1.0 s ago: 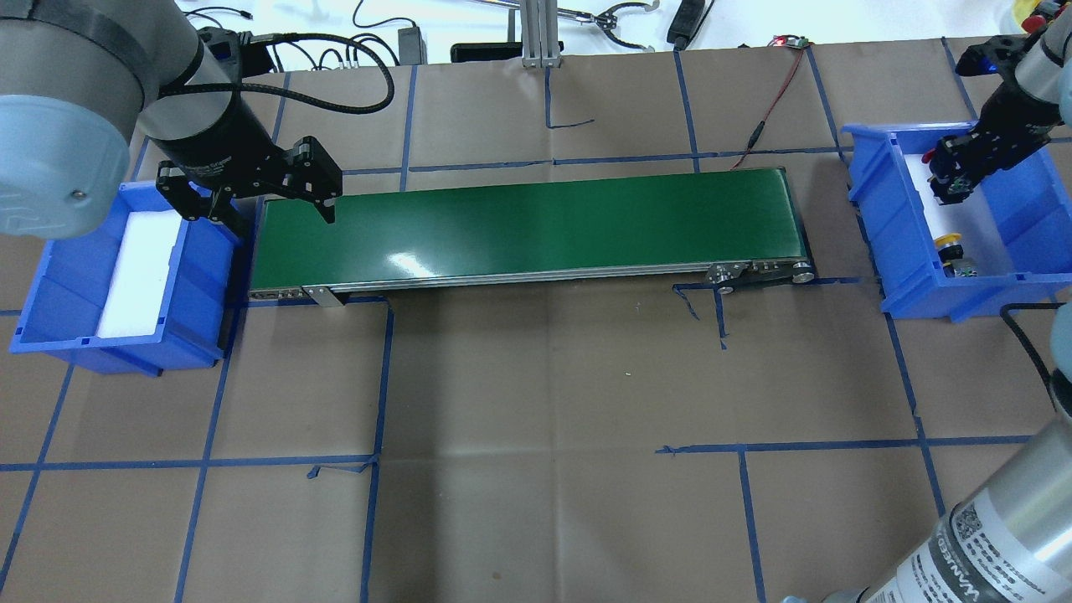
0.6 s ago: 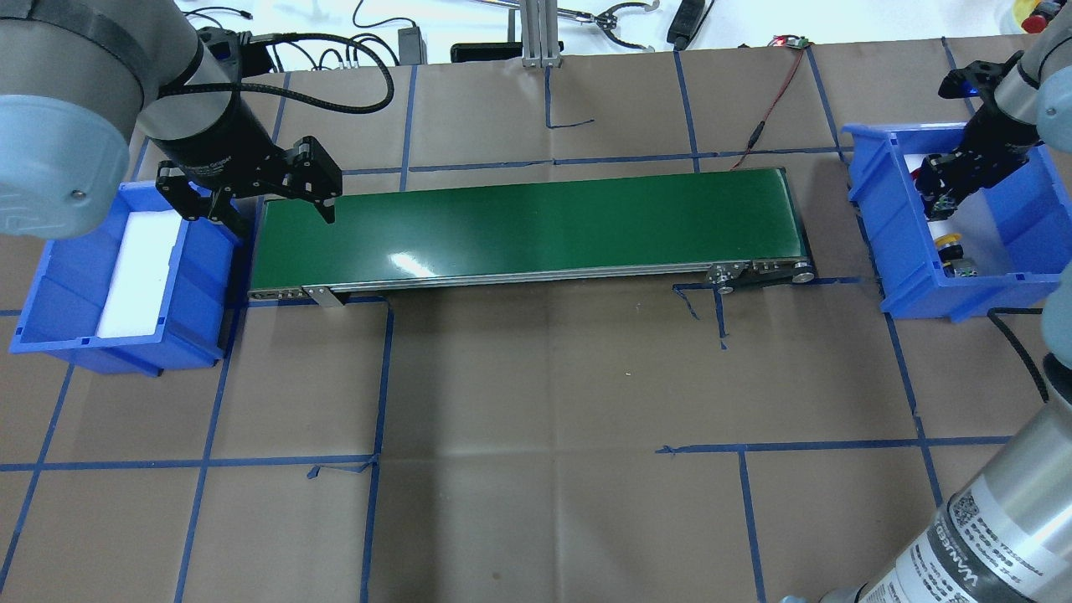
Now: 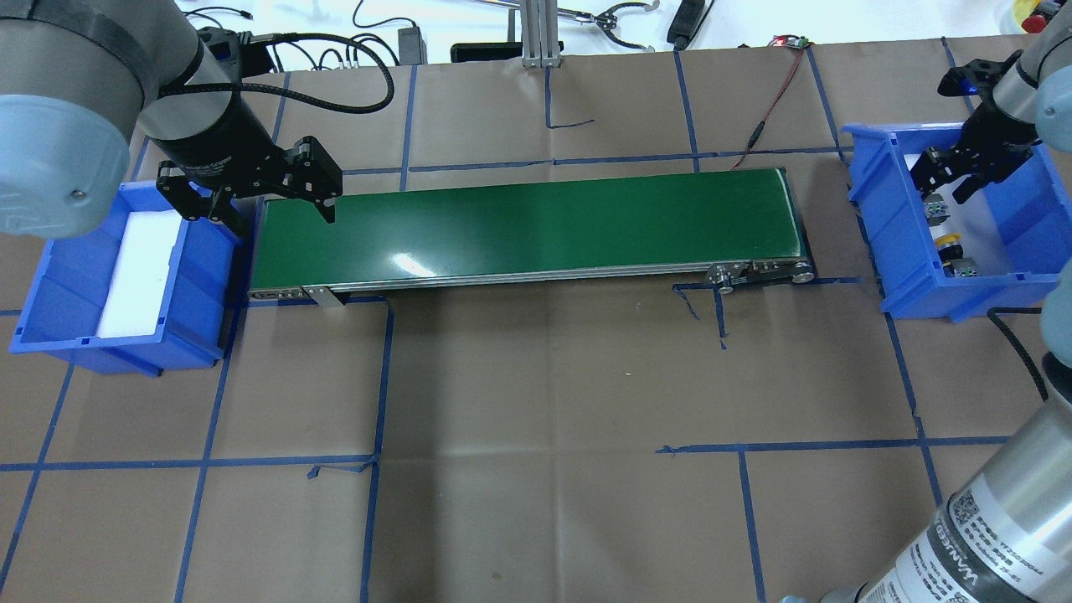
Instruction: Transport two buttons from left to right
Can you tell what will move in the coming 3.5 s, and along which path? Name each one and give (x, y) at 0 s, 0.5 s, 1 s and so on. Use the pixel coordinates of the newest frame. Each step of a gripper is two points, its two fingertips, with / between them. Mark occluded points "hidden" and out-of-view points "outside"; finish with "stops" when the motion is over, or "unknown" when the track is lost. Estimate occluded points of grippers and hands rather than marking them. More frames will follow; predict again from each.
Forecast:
robot's right gripper: (918, 200)/(958, 196) (929, 179)/(985, 173) (939, 117)/(1014, 113) (843, 118)/(933, 125) (761, 165)/(854, 172) (749, 181)/(842, 187) stops

